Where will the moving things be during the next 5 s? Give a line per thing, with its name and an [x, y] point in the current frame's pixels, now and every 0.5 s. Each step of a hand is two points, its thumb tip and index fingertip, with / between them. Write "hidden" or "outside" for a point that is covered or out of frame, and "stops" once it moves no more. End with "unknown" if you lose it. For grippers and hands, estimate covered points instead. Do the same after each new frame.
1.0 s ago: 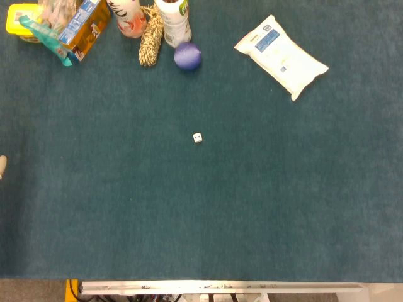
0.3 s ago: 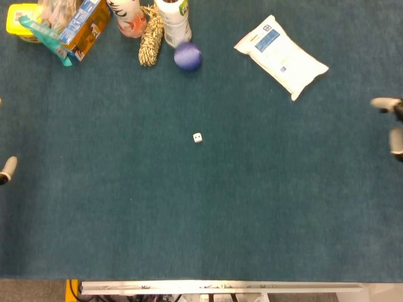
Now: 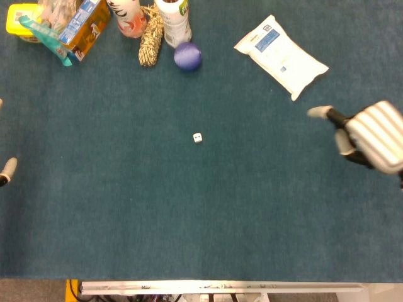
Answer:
small white die: [198, 138] [198, 138] [198, 138] [198, 138] [198, 138] [198, 138] [200, 141] [205, 144] [205, 144] [212, 146] [216, 148]
left robot hand: [14, 159]/[1, 101] [14, 161]/[1, 103] [15, 162]/[2, 104] [15, 162]/[1, 103] [12, 162]/[0, 104] [8, 163]/[0, 104] [5, 164]/[0, 105] [6, 165]/[0, 106] [3, 165]/[0, 106] [4, 165]/[0, 106] [4, 161]/[0, 102]
right robot hand: [340, 131]/[309, 113] [282, 143]/[243, 123] [257, 144]/[222, 130] [241, 139]/[218, 135] [221, 133]/[202, 131] [210, 131]/[193, 130] [210, 138]/[194, 138] [221, 140]/[201, 137] [214, 143]/[196, 142] [229, 144]/[211, 140] [280, 127]/[259, 111]

